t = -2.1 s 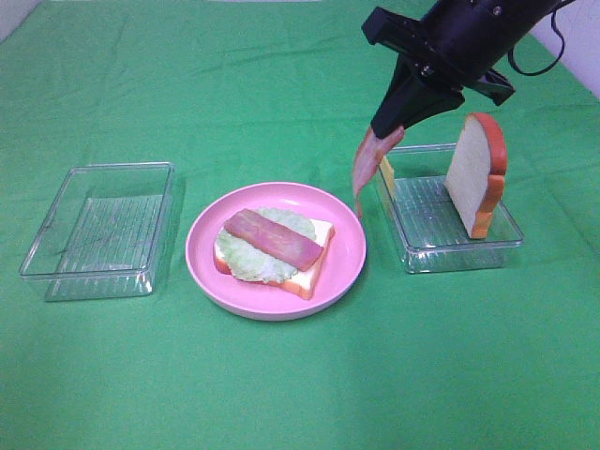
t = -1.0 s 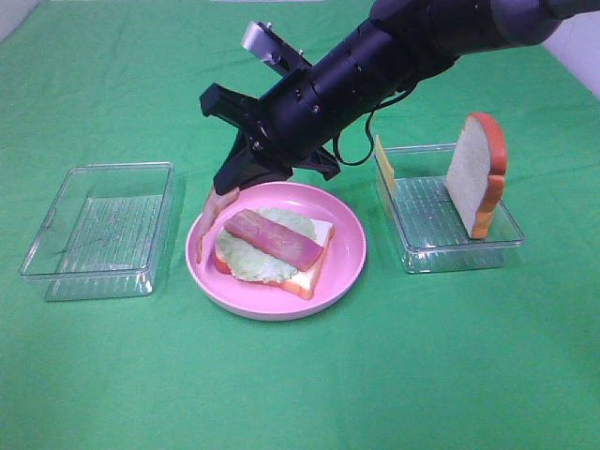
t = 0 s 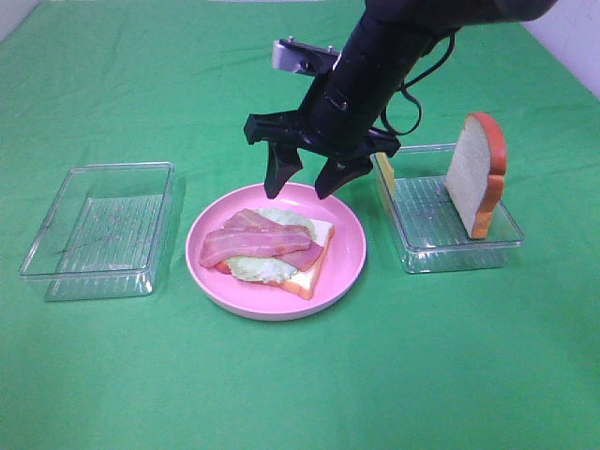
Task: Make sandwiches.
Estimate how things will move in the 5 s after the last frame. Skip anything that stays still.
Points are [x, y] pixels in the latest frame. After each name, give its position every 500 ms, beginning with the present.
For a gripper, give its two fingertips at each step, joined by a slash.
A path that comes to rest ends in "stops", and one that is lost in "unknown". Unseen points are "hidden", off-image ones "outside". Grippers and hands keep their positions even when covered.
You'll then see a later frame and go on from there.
yellow cheese slice: [384, 173] [384, 173] [384, 173] [385, 173] [385, 172] [386, 170] [353, 179] [291, 196] [229, 213] [248, 229] [265, 234]
black robot gripper: [271, 198]/[322, 198] [331, 132]/[384, 130] [349, 142]/[396, 139] [356, 165]/[394, 161] [366, 162]/[391, 160] [376, 160]/[388, 158] [349, 165]/[354, 165] [289, 178]/[295, 179] [229, 190]/[235, 193] [256, 208]/[263, 208] [261, 208]/[305, 205]

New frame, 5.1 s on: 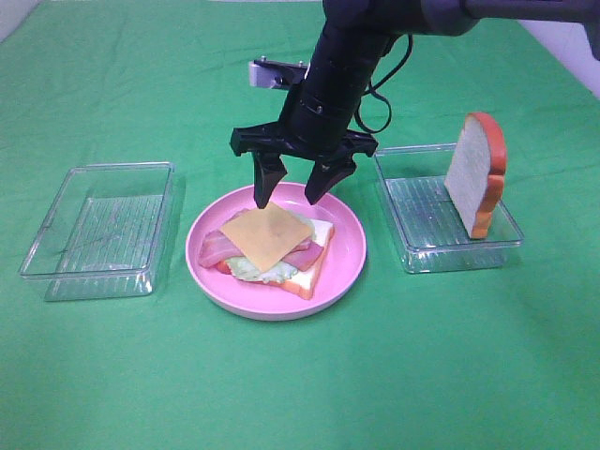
white bread slice: [476, 174] [476, 174] [476, 174] [476, 174] [475, 174] [472, 152] [416, 124] [301, 153] [243, 201] [249, 223] [255, 233]
black robot gripper: [261, 207]/[311, 203] [294, 129]/[352, 120] [420, 76]/[494, 71] [432, 121]/[502, 118] [453, 151]/[503, 147] [472, 132]/[499, 124] [426, 99]/[455, 95] [321, 129]/[350, 134] [261, 176]/[296, 192] [257, 192]/[305, 220] [321, 213]/[383, 231]

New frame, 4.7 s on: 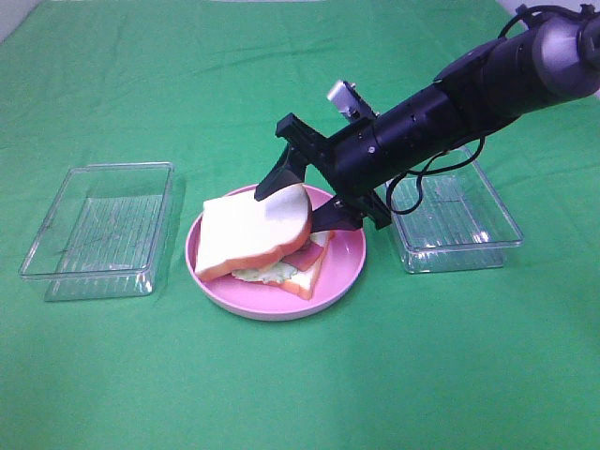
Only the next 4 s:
black robot gripper: [256, 198]/[310, 230] [378, 226]/[446, 232] [483, 251]/[563, 234] outside outside outside outside outside outside

